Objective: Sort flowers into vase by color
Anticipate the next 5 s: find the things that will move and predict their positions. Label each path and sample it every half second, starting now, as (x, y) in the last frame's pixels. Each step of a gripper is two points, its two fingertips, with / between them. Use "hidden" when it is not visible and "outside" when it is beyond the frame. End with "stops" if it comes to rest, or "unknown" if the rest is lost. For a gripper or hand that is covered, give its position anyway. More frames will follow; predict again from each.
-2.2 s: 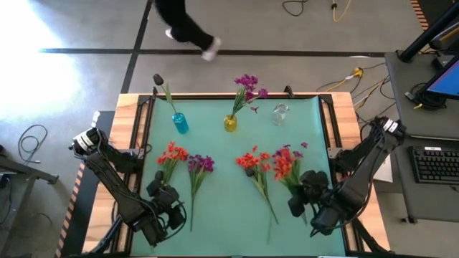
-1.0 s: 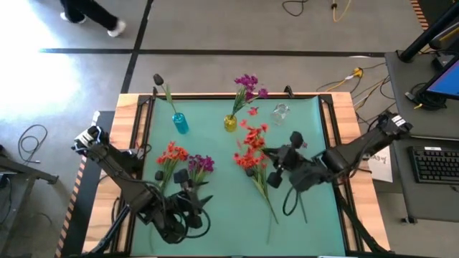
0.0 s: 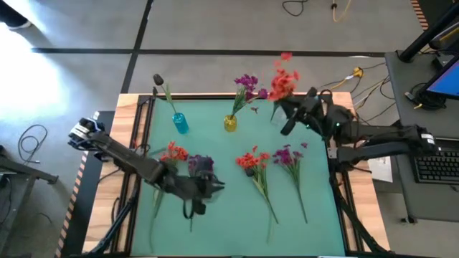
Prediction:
red flower bunch: (283, 87) (288, 81) (293, 75) (292, 76) (293, 77) (292, 79) (289, 85) (286, 88) stops
robot's left gripper: (224, 184)/(224, 186) (199, 163)/(199, 163) (194, 163)/(194, 163) (197, 165)/(197, 165) (197, 165)/(197, 165) (197, 165)/(197, 165) (197, 164)/(197, 164) (197, 162)/(197, 162) (187, 178)/(187, 178) (177, 186)/(177, 186) (177, 197)/(177, 197)
robot's right gripper: (278, 97)/(278, 97) (288, 80)/(288, 80) (289, 82)/(289, 82) (290, 83)/(290, 83) (290, 84)/(291, 83) (290, 86)/(290, 85) (286, 92)/(291, 90) (285, 106)/(295, 101) (278, 124)/(286, 118) (273, 139)/(278, 133) (269, 153)/(273, 146)

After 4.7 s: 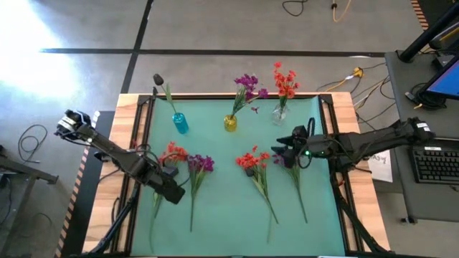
purple flower bunch: (197, 181) (197, 181) (197, 181) (197, 181) (197, 182) (199, 182) (202, 180) (220, 178) (223, 173) (223, 170) (229, 170)
robot's left gripper: (174, 194)/(174, 194) (183, 197)/(184, 198) (184, 196)/(188, 201) (191, 187)/(198, 194) (192, 185)/(199, 191) (195, 188)/(200, 192) (193, 184)/(193, 185) (220, 183)/(220, 183) (222, 178)/(222, 178) (224, 175)/(224, 175) (230, 175)/(230, 175)
robot's right gripper: (272, 147)/(276, 140) (267, 157)/(271, 150) (266, 160)/(270, 153) (266, 161)/(270, 154) (267, 161)/(270, 154) (267, 162)/(270, 155) (268, 168)/(271, 160) (257, 173)/(259, 163) (235, 176)/(236, 162) (224, 181)/(225, 163) (219, 179)/(220, 167)

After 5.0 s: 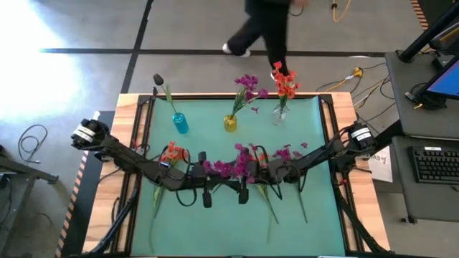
purple flower bunch: (229, 170) (234, 141) (240, 111) (240, 98) (236, 95) (232, 92) (231, 94) (231, 97) (230, 100) (229, 106) (228, 110)
robot's left gripper: (230, 175)/(230, 175) (219, 168)/(221, 176) (201, 152)/(205, 160) (195, 146)/(199, 153) (191, 145)/(195, 152) (191, 145)/(195, 152) (191, 145)/(196, 152) stops
robot's right gripper: (219, 179)/(220, 167) (222, 167)/(222, 167) (231, 129)/(231, 129) (228, 95)/(229, 95) (226, 92)/(227, 92) (225, 95)/(225, 95) (224, 97)/(224, 97) (224, 98)/(224, 97) (222, 107)/(229, 100) (223, 114)/(233, 102) (230, 113)/(241, 101)

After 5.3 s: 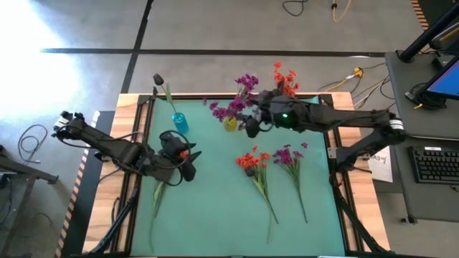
purple flower bunch: (228, 111) (231, 114) (233, 118) stops
robot's left gripper: (196, 145)/(201, 151) (189, 170)/(193, 175) (167, 184)/(173, 188) (163, 178)/(170, 182) (165, 179)/(171, 183) (169, 179)/(175, 184) (172, 178)/(177, 183) stops
robot's right gripper: (239, 114)/(250, 101) (251, 136)/(259, 122) (257, 185)/(264, 169) (260, 196)/(267, 181) (265, 189)/(276, 177) (258, 178)/(267, 170) (257, 177)/(259, 175) (253, 176)/(253, 176) (262, 180)/(265, 177) (265, 193)/(271, 181) (261, 188)/(266, 179)

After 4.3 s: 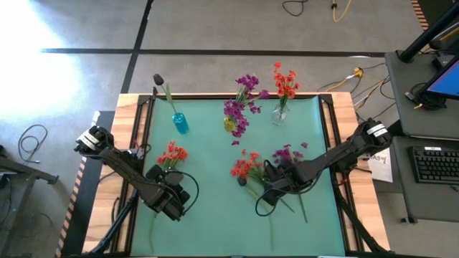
red flower bunch: (257, 177) (257, 178) (257, 178) (253, 171) (247, 162) (260, 139) (293, 86) (285, 70) (279, 67) (281, 69) (281, 73)
robot's right gripper: (266, 188)/(271, 178) (262, 190)/(268, 179) (264, 184)/(264, 183) (261, 175)/(261, 175) (248, 173)/(248, 173) (260, 146)/(260, 146) (286, 95)/(286, 95) (282, 82)/(283, 82) (276, 80)/(276, 80) (281, 81)/(282, 80) (283, 78)/(284, 78)

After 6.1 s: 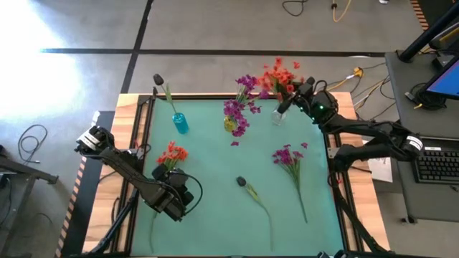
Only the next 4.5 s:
robot's left gripper: (180, 176)/(185, 181) (179, 175)/(184, 181) (173, 184)/(177, 190) (165, 192)/(170, 198) (161, 188)/(167, 193) (154, 187)/(160, 192) (155, 190)/(161, 194) (155, 189)/(158, 191) stops
robot's right gripper: (278, 82)/(283, 78) (282, 91)/(289, 84) (286, 101)/(293, 95) (284, 107)/(290, 101) (280, 116)/(285, 109) (278, 123)/(282, 116) (277, 127)/(281, 119) (278, 126)/(281, 119) (277, 127)/(281, 120) (277, 131)/(280, 124)

